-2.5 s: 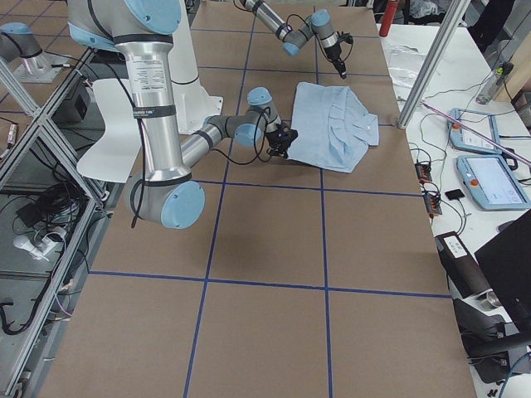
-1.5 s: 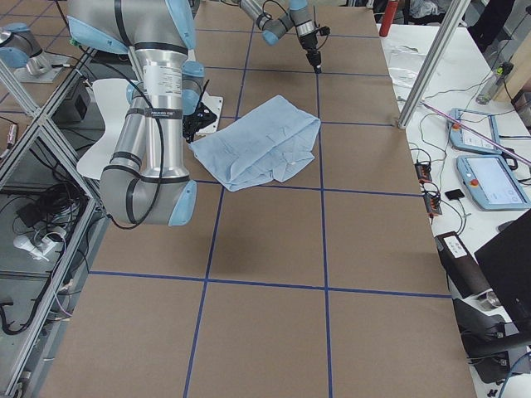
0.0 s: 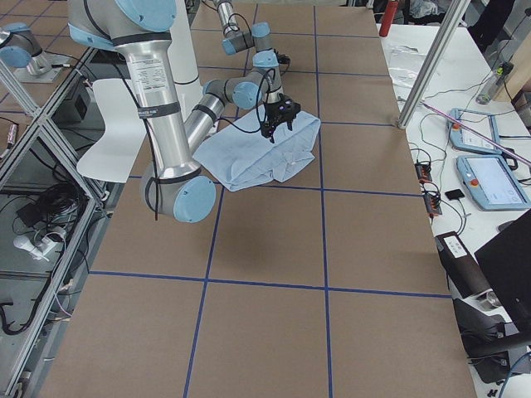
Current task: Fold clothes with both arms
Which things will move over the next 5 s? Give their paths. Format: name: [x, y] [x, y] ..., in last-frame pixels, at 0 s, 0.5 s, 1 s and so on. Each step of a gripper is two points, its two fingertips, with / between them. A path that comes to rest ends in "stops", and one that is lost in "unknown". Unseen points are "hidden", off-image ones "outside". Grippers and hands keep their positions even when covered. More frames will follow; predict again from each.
light blue shirt: [260, 144] [260, 144] [262, 143] [270, 139] [288, 128] [300, 120] stops
robot's left gripper: [271, 97]/[277, 100] [270, 100]/[275, 102] [272, 101]/[273, 102] [293, 93]/[293, 93] [331, 87]/[331, 87] [346, 91]/[346, 92] [340, 78]/[343, 81] [331, 64]/[332, 67] [327, 61]/[329, 64] stops
robot's right gripper: [290, 131]/[273, 142] [296, 133]/[279, 145] [301, 135]/[284, 147] [302, 135]/[286, 148] [303, 129]/[287, 142] [305, 116]/[290, 130] [292, 110]/[282, 125] [269, 110]/[270, 123] [260, 115]/[268, 124] [258, 117]/[267, 125] [258, 122]/[267, 129]

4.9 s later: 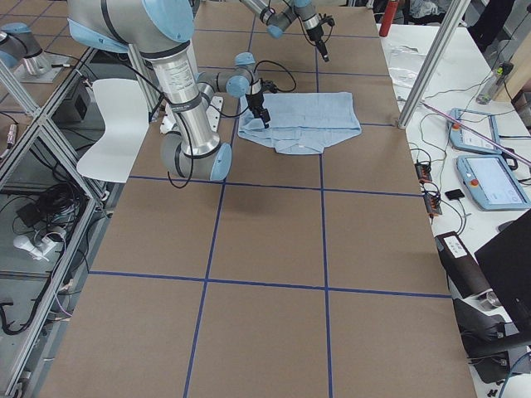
robot's right gripper: [258, 120]/[267, 128] [260, 131]/[270, 138] [255, 144]/[265, 152] [256, 132]/[263, 140] [254, 120]/[246, 133] [253, 121]/[240, 131] [255, 125]/[242, 133] [253, 129]/[242, 137] [253, 131]/[241, 139] stops

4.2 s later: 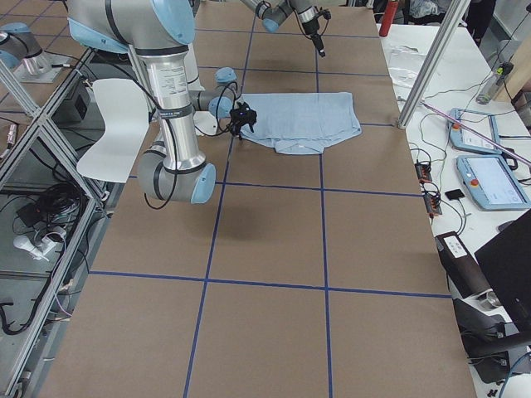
robot's left gripper: [322, 55]/[324, 57] [322, 55]/[324, 57] [322, 55]/[324, 57] [321, 55]/[324, 57] [315, 59]/[318, 60] [278, 76]/[282, 76] [254, 88]/[258, 89] [243, 93]/[247, 94] stops
robot's right gripper: [252, 132]/[241, 139] [251, 133]/[241, 139] [249, 133]/[243, 137] [246, 134]/[245, 134] [246, 130]/[246, 131] [242, 128]/[242, 129] stops

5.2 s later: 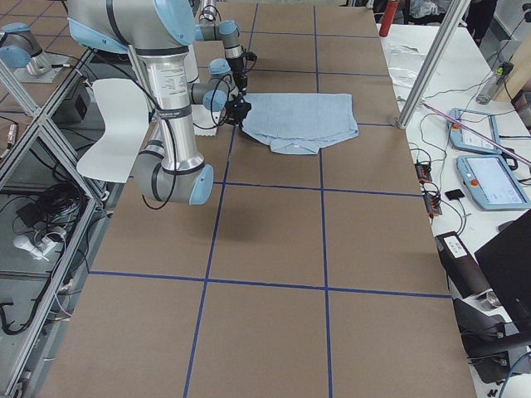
light blue shirt: [298, 121] [298, 121] [297, 120] [290, 116] [298, 117] [306, 117] [309, 119] stops
robot's left gripper: [242, 95]/[245, 96] [242, 95]/[244, 96] [242, 92]/[242, 92] [239, 69]/[239, 69] [269, 60]/[269, 60] [300, 63]/[300, 63] [317, 71]/[317, 71] [333, 80]/[334, 80] [341, 73]/[348, 74] [340, 64]/[346, 67] [336, 31]/[336, 37]
robot's right gripper: [242, 128]/[241, 128] [242, 128]/[241, 128] [242, 126]/[241, 126] [244, 110]/[243, 111] [272, 100]/[271, 100] [304, 104]/[304, 104] [321, 113]/[320, 114] [334, 126]/[334, 126] [360, 120]/[351, 130] [365, 132]/[356, 147] [365, 166]/[363, 185]

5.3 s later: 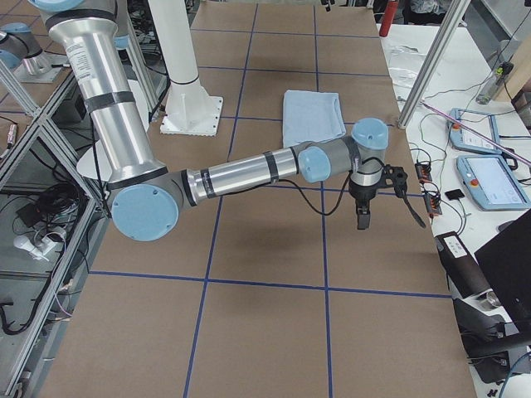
robot's left gripper: [333, 5]/[329, 12] outside outside outside outside outside outside outside stops
robot's right gripper: [358, 204]/[361, 228] [335, 238]/[338, 267] [328, 243]/[331, 272] [324, 244]/[327, 274] [318, 247]/[320, 276] [313, 246]/[315, 274] [312, 241]/[315, 268] [311, 233]/[315, 258] [314, 232]/[320, 257] [305, 243]/[309, 271] [300, 248]/[303, 276]

